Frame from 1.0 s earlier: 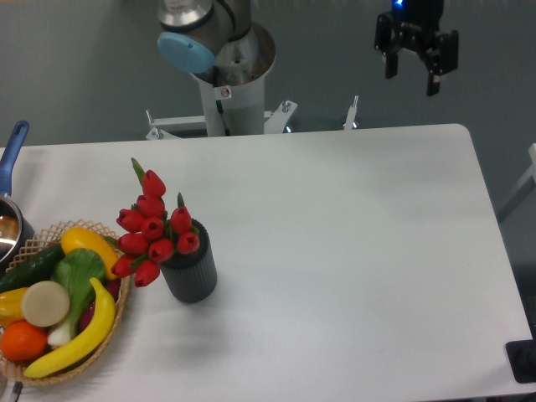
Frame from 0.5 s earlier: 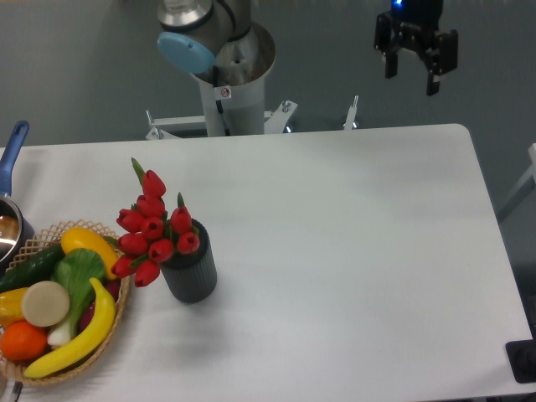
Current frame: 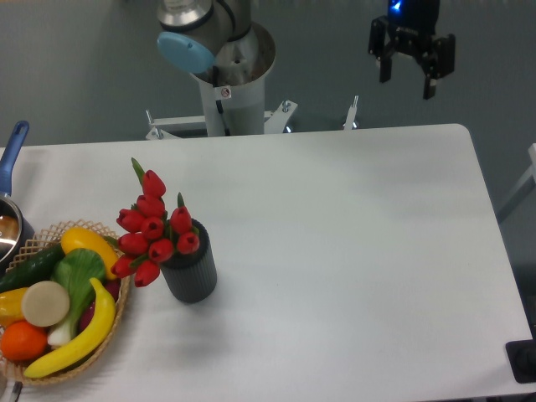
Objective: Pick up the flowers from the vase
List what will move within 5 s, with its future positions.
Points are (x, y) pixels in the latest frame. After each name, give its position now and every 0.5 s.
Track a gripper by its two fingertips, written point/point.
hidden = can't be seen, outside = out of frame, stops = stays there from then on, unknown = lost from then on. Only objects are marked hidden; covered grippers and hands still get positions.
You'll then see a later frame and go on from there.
gripper: (427, 95)/(387, 81) (400, 120)/(353, 108) (362, 165)/(312, 147) (302, 199)/(259, 173) (250, 215)/(215, 184) (227, 220)/(191, 185) (219, 234)/(184, 198) (201, 249)/(170, 210) (187, 253)/(159, 213) (185, 256)/(158, 218) (177, 253)/(159, 227)

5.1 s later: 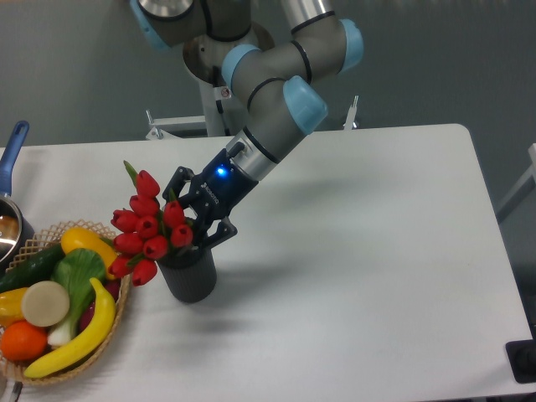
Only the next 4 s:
red tulip bouquet: (150, 232) (148, 231) (145, 230) (137, 214) (126, 196) (123, 183) (143, 173) (204, 167) (257, 163)
gripper: (177, 253)/(159, 228) (177, 253)/(161, 230) (173, 248)/(156, 225) (164, 234)/(145, 210) (152, 217)/(133, 194) (149, 208)/(128, 184) (167, 200)/(142, 174) (234, 194)/(204, 171) (285, 189)/(254, 168)

